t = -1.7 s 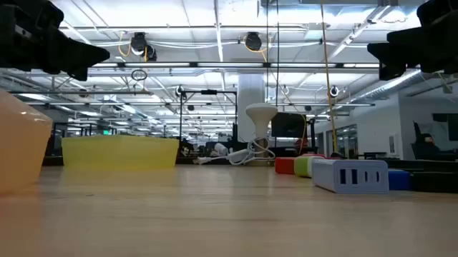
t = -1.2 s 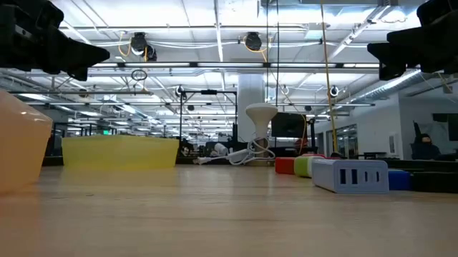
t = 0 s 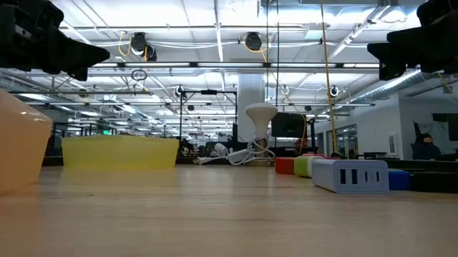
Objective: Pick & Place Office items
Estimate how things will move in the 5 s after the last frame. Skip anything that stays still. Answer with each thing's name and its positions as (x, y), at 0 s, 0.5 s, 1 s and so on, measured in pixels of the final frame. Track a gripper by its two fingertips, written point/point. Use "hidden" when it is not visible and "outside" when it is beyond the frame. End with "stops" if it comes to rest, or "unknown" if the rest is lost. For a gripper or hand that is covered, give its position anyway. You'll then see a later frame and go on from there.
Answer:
robot's right gripper: (387, 50)/(371, 58) (387, 50)/(371, 58) (387, 50)/(371, 58) (387, 50)/(371, 58) (387, 45)/(371, 54) (373, 44)/(363, 57) (355, 110)/(348, 115) (337, 151)/(339, 148) (334, 164)/(336, 159) (328, 165)/(333, 162) (327, 162)/(329, 159)

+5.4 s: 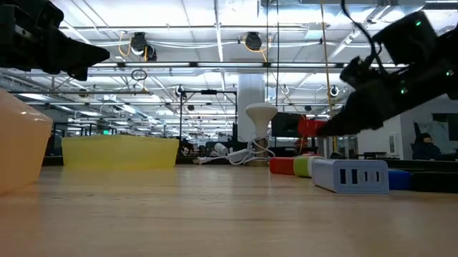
red wall charger: (312, 128) (313, 76) (306, 68) (286, 57) (263, 56) (254, 65) (251, 67) (252, 63) (218, 68) (161, 80) (126, 109)
robot's left gripper: (110, 57)/(108, 55) (111, 41)/(109, 39) (113, 29)/(111, 26) (132, 49)/(132, 46) (184, 68)/(189, 48) (247, 81)/(258, 56) (252, 73)/(260, 52) (254, 68)/(258, 57) (232, 65)/(238, 59) (158, 82)/(164, 78) (124, 112)/(132, 108)
robot's right gripper: (319, 124)/(319, 126) (318, 76)/(315, 83) (311, 73)/(311, 78) (291, 54)/(292, 55) (258, 75)/(260, 67) (257, 74)/(259, 62) (259, 77)/(262, 65) (259, 76)/(262, 64) (273, 62)/(279, 59) (293, 57)/(299, 57) (294, 84)/(301, 87)

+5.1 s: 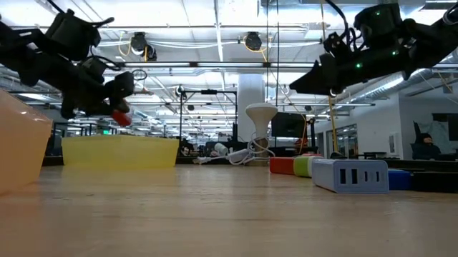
red wall charger: (120, 116) (114, 131) hidden hidden hidden hidden hidden hidden hidden hidden hidden
small red charger: (308, 162) (308, 162) (308, 162) (308, 162) (308, 162) (308, 162) (305, 156) (292, 129) (278, 102) (267, 79) (266, 72)
robot's left gripper: (120, 116)/(129, 112) (112, 131)/(122, 128) (106, 131)/(127, 126) (146, 108)/(160, 94) (155, 97)/(165, 80) (154, 99)/(165, 82) (155, 98)/(165, 81) (159, 97)/(167, 78) (165, 90)/(169, 65) (199, 79)/(206, 53) (246, 86)/(257, 61)
robot's right gripper: (293, 83)/(301, 86) (292, 80)/(298, 84) (293, 84)/(299, 88) (315, 125)/(314, 122) (312, 153)/(309, 148) (315, 152)/(313, 148) (317, 153)/(314, 150) (310, 138)/(307, 135) (286, 91)/(284, 86) (271, 79)/(271, 69) (269, 66)/(270, 55)

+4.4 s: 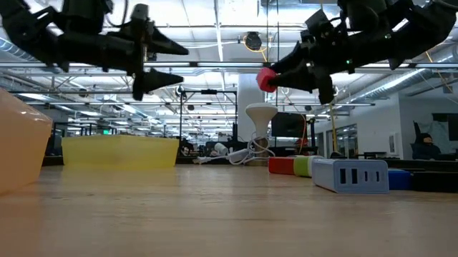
small red charger: (268, 80) (266, 73) (264, 67) (263, 61) (261, 56) (258, 60) (255, 63) (234, 66) (185, 84) (129, 105) (102, 123)
robot's left gripper: (187, 81)/(193, 55) (238, 85)/(249, 61) (257, 77)/(267, 50) (258, 73)/(268, 46) (258, 73)/(268, 46) (260, 69)/(267, 48) (260, 68)/(266, 52) (242, 68)/(249, 58) (186, 74)/(194, 68) (129, 106)/(139, 103) (98, 125)/(110, 124)
robot's right gripper: (273, 79)/(272, 70) (268, 64)/(269, 53) (269, 67)/(270, 56) (269, 65)/(270, 54) (267, 57)/(268, 47) (264, 60)/(265, 49) (261, 63)/(262, 53) (269, 50)/(276, 43) (279, 50)/(285, 47) (277, 58)/(282, 56) (278, 63)/(283, 61)

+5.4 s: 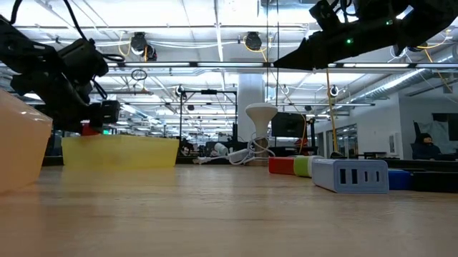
robot's left gripper: (88, 133)/(101, 132) (84, 133)/(106, 132) (130, 129)/(145, 116) (153, 47)/(151, 22) (156, 55)/(156, 30) (163, 79)/(168, 57) (163, 81)/(169, 59) stops
robot's right gripper: (278, 63)/(283, 61) (277, 60)/(283, 57) (280, 71)/(284, 72) (334, 23)/(308, 52) (331, 81)/(313, 96) (306, 127)/(311, 128) (290, 144)/(293, 146) (311, 118)/(303, 131) (312, 149)/(305, 144) (300, 151)/(301, 144) (302, 154)/(303, 149)

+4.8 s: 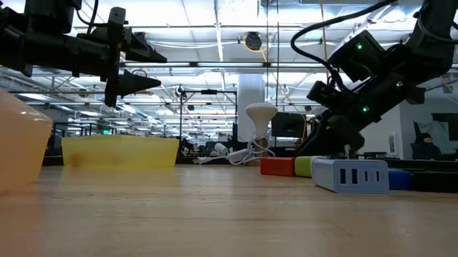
robot's right gripper: (301, 154)/(302, 149) (302, 149)/(302, 146) (320, 144)/(317, 148) (321, 151)/(324, 153) (316, 155)/(322, 157) (317, 156)/(324, 154) (319, 155)/(326, 150) (319, 152)/(325, 144) (313, 146)/(320, 142) (307, 150)/(311, 146) (305, 157)/(308, 154)

